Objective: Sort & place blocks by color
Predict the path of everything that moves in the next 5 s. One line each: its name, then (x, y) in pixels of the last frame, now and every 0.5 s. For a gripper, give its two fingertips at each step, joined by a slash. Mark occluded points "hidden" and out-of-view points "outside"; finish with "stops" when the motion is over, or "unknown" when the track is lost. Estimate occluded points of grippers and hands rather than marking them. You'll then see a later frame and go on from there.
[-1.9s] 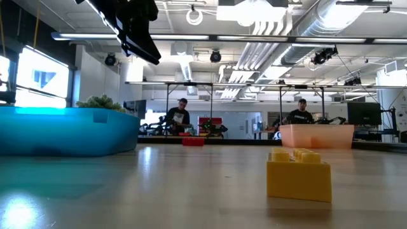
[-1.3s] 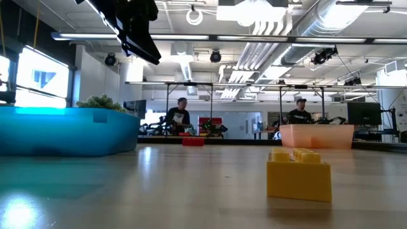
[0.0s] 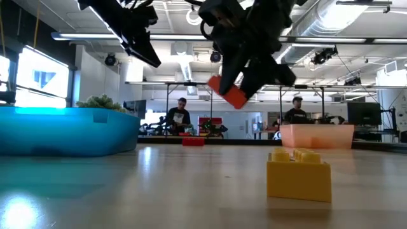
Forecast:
red toy block: (227, 92) (207, 71) (204, 58) (198, 50) (200, 51) (200, 51) (199, 53) (199, 56) (198, 58) (190, 63) (160, 73)
robot's left gripper: (158, 66)/(160, 64) (174, 48)/(174, 44) (177, 44)/(181, 34) (178, 43)/(184, 32) (179, 47)/(185, 37) (191, 48)/(196, 37) (199, 54)/(205, 44) (199, 54)/(202, 49) (200, 52)/(202, 49) (196, 55)/(198, 53) (167, 67)/(168, 66)
robot's right gripper: (227, 96)/(237, 104) (202, 73)/(210, 81) (199, 63)/(204, 68) (190, 53)/(195, 57) (192, 54)/(197, 59) (192, 55)/(198, 61) (191, 59)/(197, 64) (191, 58)/(196, 64) (190, 57)/(197, 66) (189, 56)/(198, 66) (190, 58)/(199, 69)

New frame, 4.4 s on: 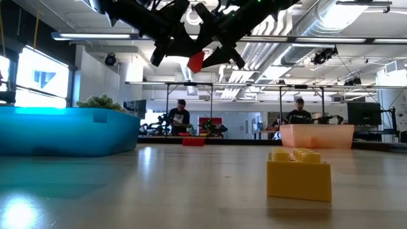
red toy block: (196, 61) (166, 71) (112, 85) (83, 101) hidden hidden hidden hidden hidden hidden hidden
robot's left gripper: (198, 55)/(199, 53) (176, 65)/(178, 63) (120, 78)/(120, 76) (91, 100)/(91, 98) (88, 104)/(85, 101) (103, 102)/(101, 98) (104, 101)/(105, 96) (104, 101)/(107, 96) (108, 100)/(110, 95) stops
robot's right gripper: (189, 56)/(198, 66) (189, 57)/(198, 68) (195, 64)/(203, 73) (199, 68)/(208, 79) (201, 63)/(211, 77) (203, 43)/(220, 62) (235, 14)/(261, 39) (275, 24)/(308, 45) (275, 66)/(320, 82) (286, 106)/(339, 121) (260, 145)/(314, 161)

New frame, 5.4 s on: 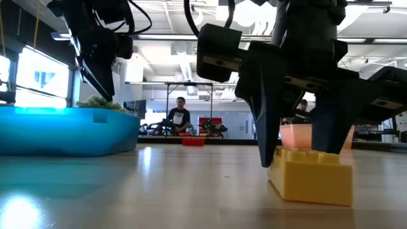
yellow toy block: (310, 177) (273, 168) (234, 152) (203, 110) (229, 95) (265, 93) (293, 98) (302, 104) (304, 113) (306, 122) (312, 133)
robot's left gripper: (111, 100)/(112, 95) (111, 100)/(112, 95) (111, 100)/(111, 95) (116, 98)/(116, 93) (139, 87)/(140, 82) (169, 61)/(172, 56) (183, 67)/(187, 63) (198, 87)/(202, 87) (201, 105)/(204, 107) (198, 114)/(200, 117) (195, 116)/(197, 119)
robot's right gripper: (272, 163)/(312, 174) (274, 163)/(302, 171) (218, 137)/(240, 148) (194, 103)/(206, 111) (219, 88)/(227, 93) (260, 90)/(267, 92) (284, 97)/(290, 97) (294, 103)/(301, 102) (298, 118)/(303, 116) (300, 125)/(306, 121) (297, 126)/(305, 122)

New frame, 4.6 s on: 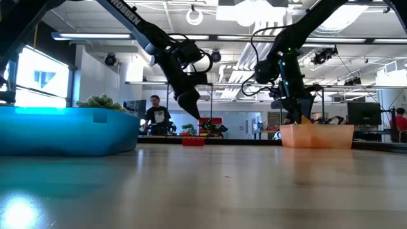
yellow toy block: (307, 124) (313, 135) (317, 141) stops
robot's left gripper: (197, 114)/(198, 117) (194, 117)/(196, 119) (188, 100)/(190, 101) (175, 67)/(177, 66) (156, 43)/(159, 39) (152, 35)/(156, 30) (152, 35)/(156, 30) (153, 37)/(157, 31) (153, 37)/(158, 32) (153, 37)/(158, 32) (164, 52)/(168, 48)
robot's right gripper: (299, 125)/(306, 121) (297, 126)/(305, 122) (290, 115)/(299, 112) (246, 89)/(256, 90) (212, 64)/(219, 68) (203, 57)/(208, 60) (196, 92)/(199, 93) (196, 125)/(198, 126) (192, 130)/(195, 130) (196, 132)/(199, 133) (191, 106)/(196, 107)

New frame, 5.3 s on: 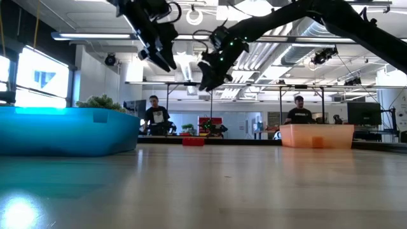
red toy block: (193, 141) (193, 141) (193, 141) (193, 141) (194, 141) (199, 141) (204, 141) stops
robot's left gripper: (169, 70)/(174, 67) (174, 101)/(181, 100) (173, 127)/(181, 126) (170, 134)/(178, 135) (172, 141)/(180, 142) (183, 139)/(191, 140) (185, 130)/(193, 129) (180, 95)/(187, 93) (166, 66)/(173, 64) stops
robot's right gripper: (199, 92)/(205, 93) (207, 79)/(213, 81) (208, 82)/(214, 84) (208, 84)/(214, 86) (208, 84)/(215, 86) (209, 84)/(215, 86) (210, 86)/(215, 88) (204, 100)/(205, 102) (205, 125)/(201, 124) (206, 136)/(202, 135) (210, 146)/(207, 145)

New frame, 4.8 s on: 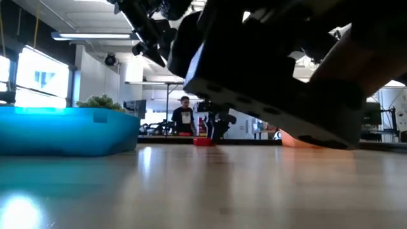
red toy block: (205, 141) (205, 141) (207, 130) (207, 101) (190, 62) (179, 50) (178, 46) (177, 43) (162, 49) (131, 35) (64, 27)
robot's left gripper: (164, 66)/(172, 64) (164, 66)/(171, 65) (159, 72)/(166, 69) (162, 67)/(168, 58) (167, 59)/(172, 46) (171, 54)/(177, 40) (174, 49)/(178, 34) (176, 45)/(177, 39) (166, 54)/(168, 49) (137, 38)/(137, 33) (65, 28)/(62, 20)
robot's right gripper: (211, 145)/(207, 145) (211, 146)/(209, 146) (214, 134)/(214, 135) (214, 105)/(213, 106) (198, 68)/(198, 69) (187, 56)/(189, 56) (183, 48)/(187, 48) (182, 48)/(185, 48) (178, 45)/(185, 48) (182, 43)/(191, 49) (179, 40)/(190, 46)

